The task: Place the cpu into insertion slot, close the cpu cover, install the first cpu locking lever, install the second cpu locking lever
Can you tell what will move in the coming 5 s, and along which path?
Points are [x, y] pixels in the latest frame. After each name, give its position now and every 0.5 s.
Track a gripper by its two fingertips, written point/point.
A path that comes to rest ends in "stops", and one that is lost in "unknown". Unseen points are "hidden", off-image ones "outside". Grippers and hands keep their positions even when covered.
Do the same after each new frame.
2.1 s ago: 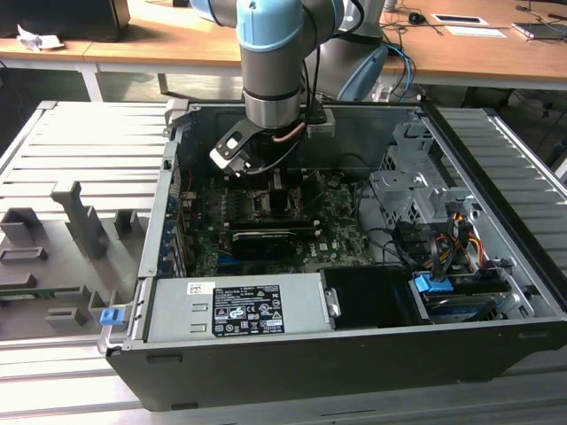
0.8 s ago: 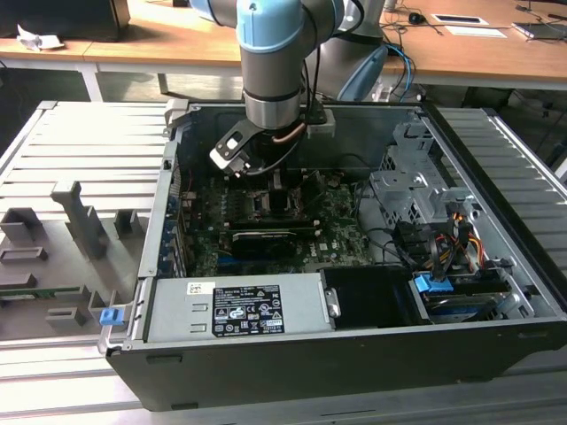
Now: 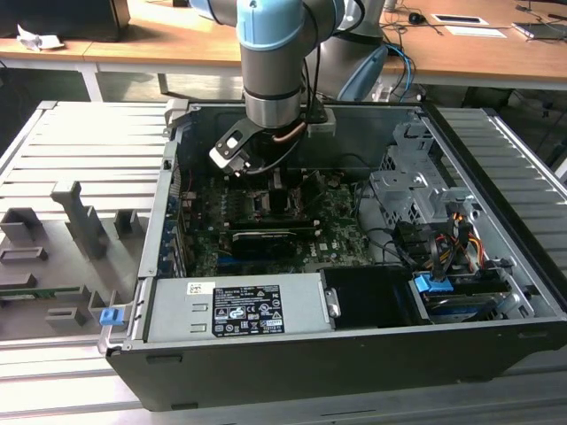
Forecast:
gripper: [278, 216]/[276, 195] [278, 218]/[276, 197] [278, 215]/[276, 194] [278, 215]/[276, 194] [278, 211]/[276, 190] [278, 204]/[277, 191] [278, 202]/[277, 194] [277, 197]/[277, 197] [278, 195]/[278, 195] [279, 194]/[279, 194] [280, 186]/[280, 186]

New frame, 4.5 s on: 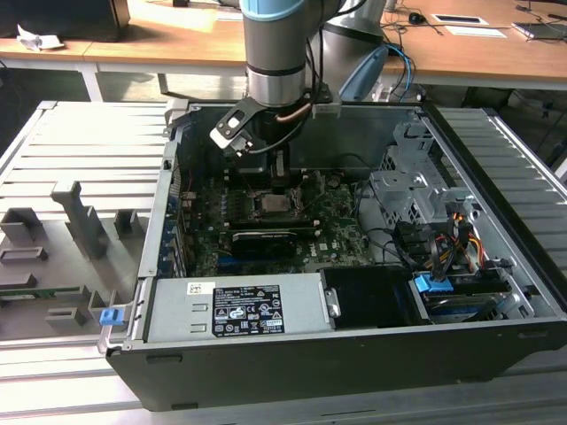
gripper: [279, 194]/[279, 194] [280, 186]/[280, 186] [288, 184]/[288, 184] [289, 176]/[289, 176] [296, 176]/[296, 176] [301, 176]/[301, 175] [307, 177]/[307, 176] [312, 177]/[312, 177] [317, 178]/[317, 178] [320, 178]/[320, 178] [324, 178]/[324, 178]

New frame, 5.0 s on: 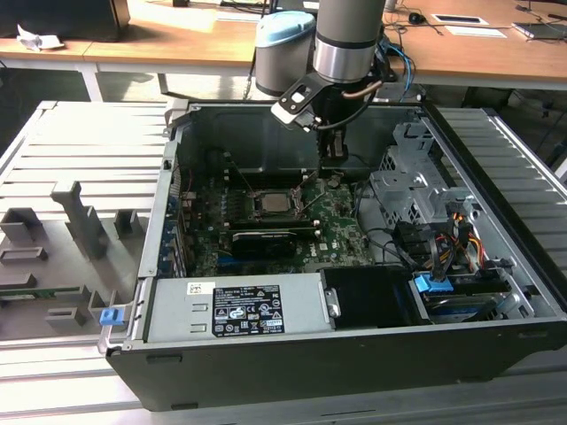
metal CPU socket cover: [310, 190] [310, 190] [310, 190] [310, 190] [310, 190] [309, 189] [307, 189] [305, 188] [302, 187] [299, 187] [287, 195]
gripper: [324, 178]/[324, 178] [327, 178]/[327, 178] [330, 178]/[330, 178] [333, 178]/[333, 178] [333, 180]/[333, 180] [328, 181]/[328, 181] [327, 181]/[327, 181] [322, 182]/[322, 181] [317, 182]/[317, 181] [311, 182]/[311, 182] [305, 182]/[305, 182]

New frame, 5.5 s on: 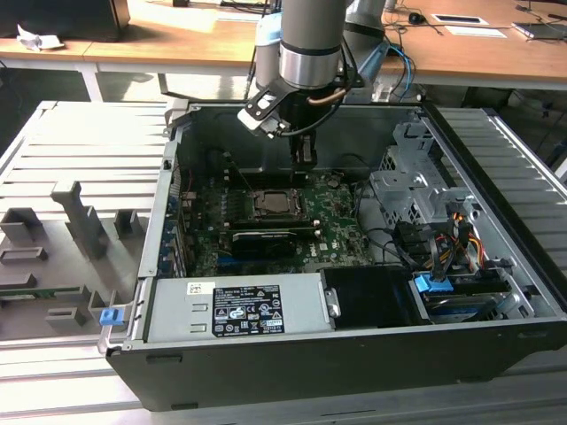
gripper: [297, 182]/[297, 182] [289, 187]/[289, 186] [280, 188]/[280, 188] [277, 189]/[277, 188] [275, 189]/[275, 188] [274, 187]/[274, 187] [276, 170]/[276, 170] [276, 163]/[276, 162] stops

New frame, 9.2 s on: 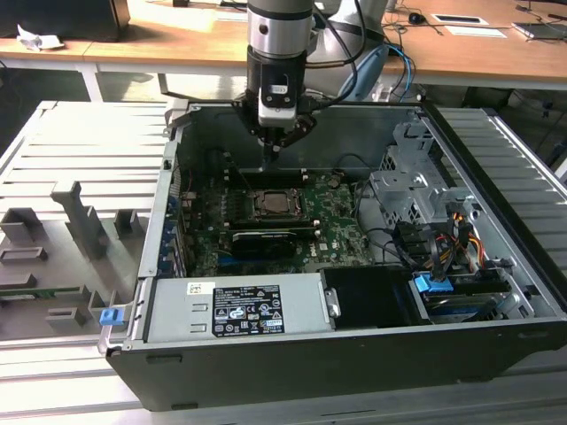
gripper: [270, 162]/[270, 162] [270, 162]/[270, 162] [270, 162]/[269, 162] [269, 162]/[269, 162] [269, 162]/[268, 162] [268, 162]/[268, 162] [268, 163]/[267, 163] [268, 163]/[267, 163] [262, 164]/[262, 164] [258, 168]/[258, 168] [255, 172]/[255, 172]

